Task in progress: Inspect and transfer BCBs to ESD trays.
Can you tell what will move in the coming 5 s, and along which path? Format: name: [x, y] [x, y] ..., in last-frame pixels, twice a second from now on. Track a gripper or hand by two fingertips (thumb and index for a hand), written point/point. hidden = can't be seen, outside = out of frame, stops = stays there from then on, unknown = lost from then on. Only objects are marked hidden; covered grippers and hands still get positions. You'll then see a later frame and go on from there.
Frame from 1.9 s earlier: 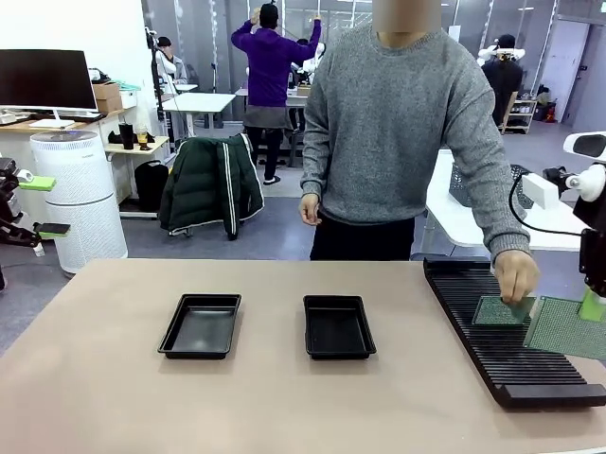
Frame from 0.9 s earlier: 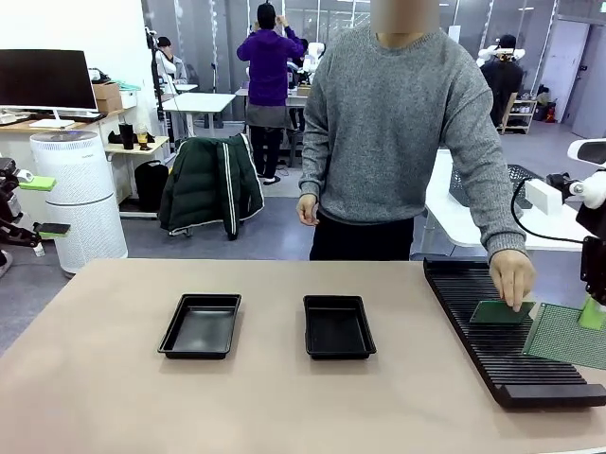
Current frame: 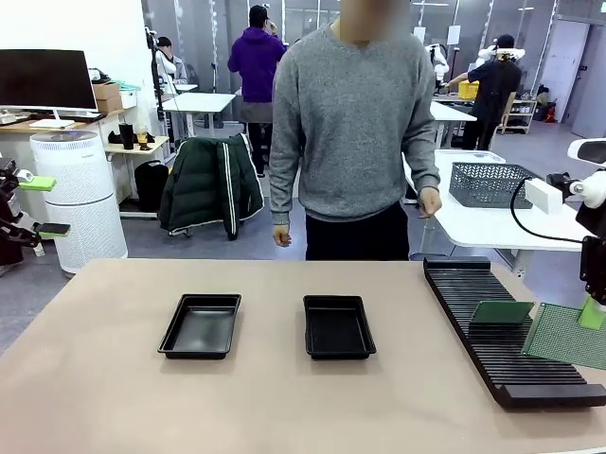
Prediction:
large green circuit board: [580, 338] [562, 326] [492, 308] [419, 285] [343, 267] [283, 267] [239, 272] [209, 278] [195, 289] [194, 303] [195, 314]
hand on the left: [284, 243]/[281, 246] [300, 256]/[296, 259] [328, 253]/[324, 257] [392, 227]/[386, 232] [472, 161]/[469, 168] [488, 168]/[490, 177] [490, 180]/[494, 189] outside outside outside outside
hand on the right: [422, 210]/[422, 219] [417, 205]/[420, 211] [404, 203]/[407, 210] outside outside outside outside outside outside outside outside
robot's right gripper: [586, 324]/[586, 325] [561, 310]/[562, 311] [494, 292]/[494, 293] [420, 268]/[420, 268] [339, 248]/[338, 248] [288, 249]/[287, 249] [246, 259]/[245, 258] [221, 265]/[221, 265] [208, 277]/[208, 277] [207, 290]/[206, 290] [207, 299]/[206, 298]

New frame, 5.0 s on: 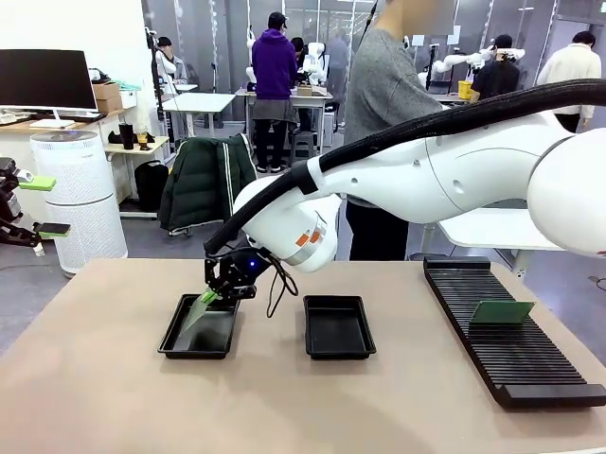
large green circuit board: [195, 314] [193, 321] [188, 323] [191, 323] [196, 329] [197, 327] [198, 331] stops
robot's right gripper: [207, 299]/[206, 298] [205, 306]/[205, 305] [196, 309]/[196, 309] [202, 307]/[201, 307] [203, 316]/[202, 316] [207, 316]/[198, 312] [215, 320]/[190, 310] [227, 311]/[188, 302] [231, 294]/[189, 289] [242, 281]/[198, 279] [257, 278]/[214, 274]

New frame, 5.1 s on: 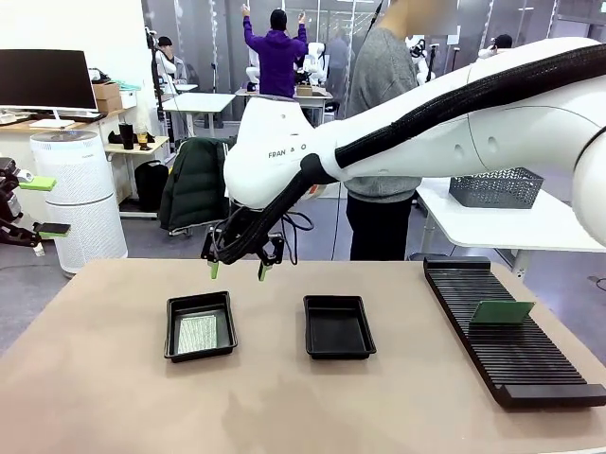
hand on the left: outside outside outside outside [433, 169]/[435, 176] [426, 155]/[428, 161] [428, 147]/[430, 155] [470, 152]/[467, 161] [490, 172]/[491, 181] [492, 177]/[495, 186] [493, 177]/[495, 186]
robot's left gripper: [53, 188]/[68, 229] [53, 188]/[68, 229] [53, 188]/[68, 229] [58, 190]/[71, 230] [99, 218]/[91, 252] [143, 246]/[117, 275] [171, 279]/[137, 301] [181, 299]/[143, 316] [186, 304]/[146, 316] [188, 315]/[147, 326] [189, 322]/[152, 332]
robot's right gripper: [259, 277]/[216, 274] [255, 278]/[212, 275] [255, 278]/[212, 274] [254, 273]/[210, 269] [260, 259]/[216, 249] [274, 262]/[232, 250] [277, 263]/[236, 250] stops

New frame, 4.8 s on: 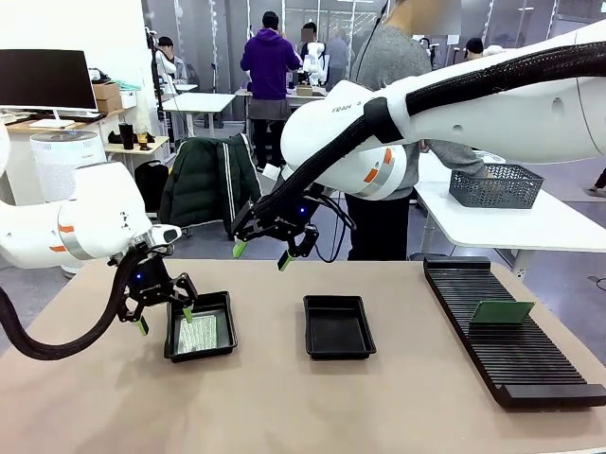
large green circuit board: [198, 335] [198, 335] [198, 335] [198, 335] [199, 335] [196, 335] [186, 335] [160, 337] [133, 338] [105, 339] [90, 339]
black plastic tray: [200, 327] [200, 327] [200, 327] [201, 327] [201, 327] [199, 327] [188, 327] [159, 329] [130, 330] [100, 330] [83, 330]
hand on the left: [493, 177]/[495, 186] outside outside outside outside [451, 151]/[452, 156] [462, 144]/[464, 148] [468, 146]/[472, 149] [475, 147]/[479, 150] [476, 148]/[480, 150] outside
robot's left gripper: [188, 321]/[148, 332] [188, 323]/[155, 332] [184, 327]/[161, 334] [181, 327]/[167, 331] [176, 329]/[172, 330] [174, 329]/[173, 329] [165, 327]/[164, 328] [137, 325]/[136, 325] [104, 328]/[103, 328] [71, 329]/[70, 329] [56, 329]/[54, 329]

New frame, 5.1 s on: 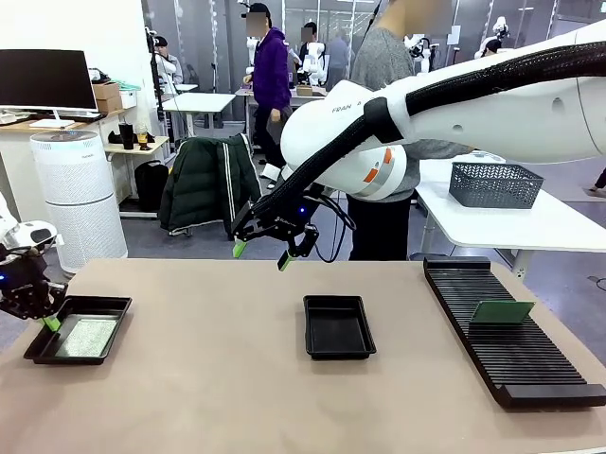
robot's left gripper: [55, 329]/[53, 329] [55, 330]/[54, 330] [55, 330]/[54, 330] [72, 322]/[34, 329] [72, 315]/[35, 322] [59, 293]/[16, 302] [43, 281]/outside stops

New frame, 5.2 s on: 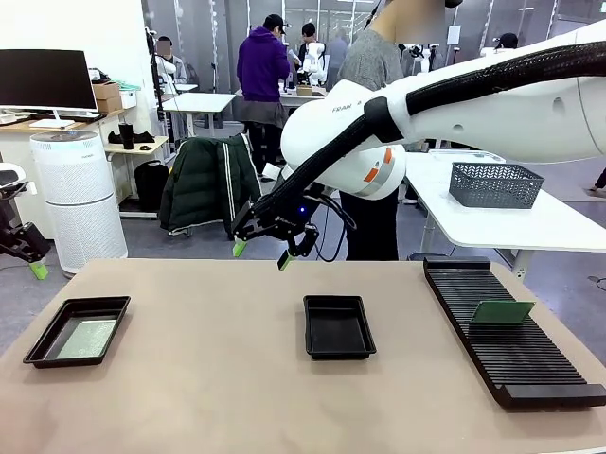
hand on the left: outside outside [383, 231]/[379, 236] [401, 238]/[397, 243] [403, 237]/[399, 243] [408, 233]/[403, 238] [407, 230]/[402, 235] [406, 226]/[401, 232] [401, 222]/[397, 228] [398, 222]/[394, 227] [395, 222]/[391, 227]
robot's right gripper: [279, 265]/[238, 252] [314, 234]/[270, 221] [391, 217]/[349, 213] [467, 217]/[434, 223] [528, 227]/[514, 244] [573, 216]/[580, 247] [582, 221]/[604, 255] [583, 220]/outside [582, 221]/outside [554, 245]/[574, 281] [534, 263]/[554, 299]

